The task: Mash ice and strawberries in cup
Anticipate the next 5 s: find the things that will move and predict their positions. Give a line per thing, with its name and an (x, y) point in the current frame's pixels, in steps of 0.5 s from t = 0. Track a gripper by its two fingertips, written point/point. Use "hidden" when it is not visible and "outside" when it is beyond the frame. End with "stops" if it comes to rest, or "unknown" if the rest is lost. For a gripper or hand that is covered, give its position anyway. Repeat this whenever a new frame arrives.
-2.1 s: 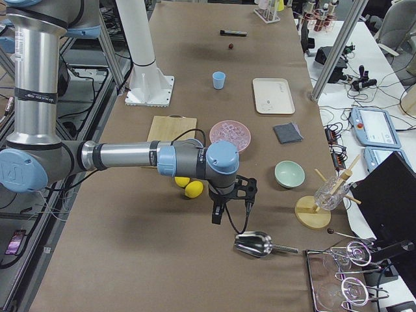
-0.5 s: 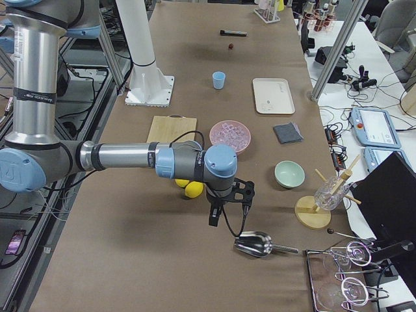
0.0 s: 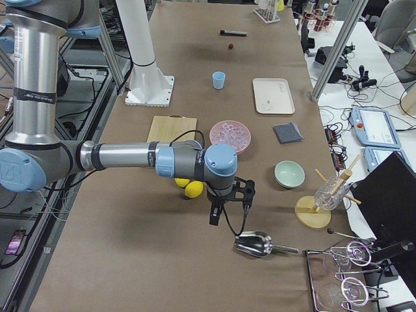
robot's right gripper: (221, 197)/(216, 220) (221, 197)/(216, 220) (221, 197)/(216, 220) (225, 193)/(221, 217) (233, 181)/(232, 204) (245, 157)/(245, 177) (249, 133)/(250, 151) (245, 123)/(247, 139) (236, 120)/(240, 134) (231, 124)/(236, 138) (231, 128)/(235, 142)

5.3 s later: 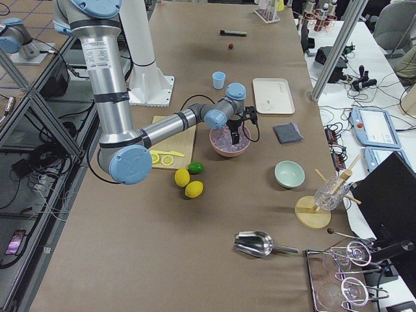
clear ice cube: hidden hidden hidden hidden (239, 138) (242, 131) (246, 123) (239, 105) (232, 87) (226, 74) (224, 74)
robot's right gripper: (231, 130)/(234, 144) (231, 131)/(234, 144) (233, 131)/(236, 142) (234, 130)/(237, 141) (234, 132)/(236, 140) (236, 130)/(237, 135) (243, 120)/(244, 124) (245, 95)/(246, 99) (233, 73)/(234, 77) (226, 70)/(227, 74) (221, 70)/(222, 74)

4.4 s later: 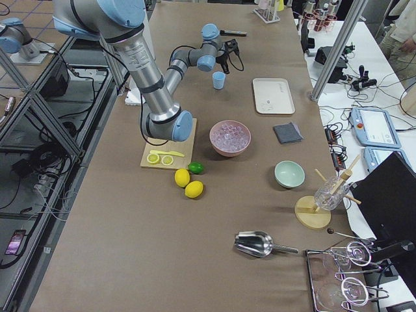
robot's right gripper: (227, 69)/(228, 73) (221, 70)/(223, 74) (221, 70)/(222, 74) (220, 66)/(223, 74) (229, 68)/(232, 80) (240, 91)/(243, 104) (239, 114)/(241, 128) (232, 127)/(235, 140) (228, 129)/(230, 138) (227, 130)/(229, 138) (225, 132)/(227, 139)

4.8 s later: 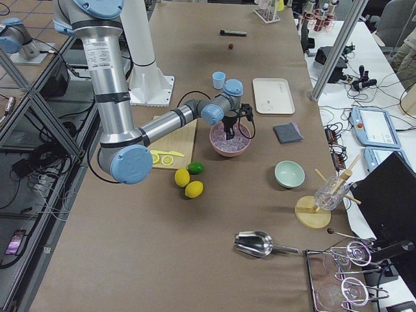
clear ice cube: (230, 138) (230, 138) (230, 137) (232, 131) (238, 110) (235, 93) (227, 78) (223, 74) (221, 74) hidden hidden
robot's right gripper: (226, 132)/(228, 139) (225, 132)/(227, 138) (225, 134)/(226, 137) (228, 132)/(229, 136) (235, 115)/(236, 118) (236, 81)/(237, 84) (224, 69)/(225, 72) (223, 69)/(224, 72) (221, 70)/(222, 73) (219, 66)/(221, 75) (230, 63)/(233, 76)

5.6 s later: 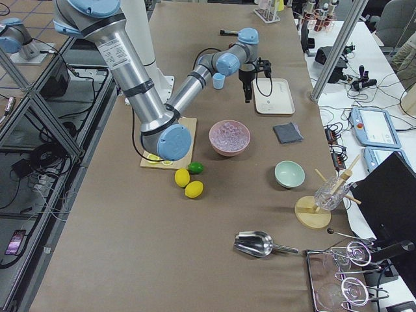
robot's right gripper: (245, 88)/(248, 101) (239, 113)/(243, 126) (235, 124)/(240, 136) (234, 126)/(237, 136) (234, 124)/(237, 135) (233, 122)/(235, 133) (237, 121)/(231, 132) (240, 122)/(228, 130) (237, 119)/(225, 125) stops

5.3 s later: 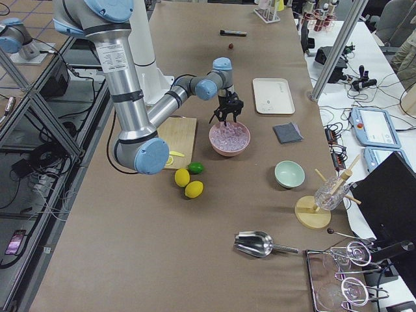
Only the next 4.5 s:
robot's right gripper: (235, 122)/(225, 126) (234, 125)/(224, 128) (233, 125)/(224, 127) (234, 126)/(224, 128) (233, 126)/(223, 129) (232, 126)/(222, 129) (231, 126)/(221, 128) (230, 126)/(220, 128) (229, 126)/(219, 129) (227, 128)/(220, 130)

